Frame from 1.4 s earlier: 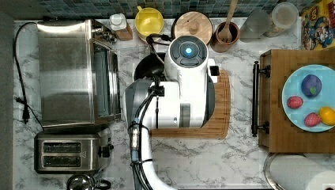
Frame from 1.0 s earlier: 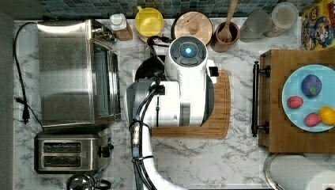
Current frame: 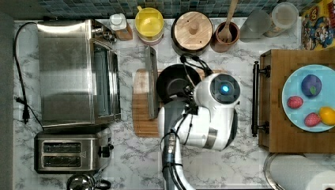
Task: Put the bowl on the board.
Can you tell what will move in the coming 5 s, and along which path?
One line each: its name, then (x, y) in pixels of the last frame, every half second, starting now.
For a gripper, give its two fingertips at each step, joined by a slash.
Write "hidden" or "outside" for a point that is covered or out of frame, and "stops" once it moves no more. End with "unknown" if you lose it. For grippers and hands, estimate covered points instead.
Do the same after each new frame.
black bowl: (178, 86) (206, 95) (217, 94) (218, 94) (217, 97) stops
gripper: (197, 105)/(194, 101) (218, 117)/(216, 113) (225, 117)/(223, 112) (224, 117)/(224, 112) (222, 120)/(221, 116) (223, 125)/(221, 112) (220, 127)/(217, 115) stops

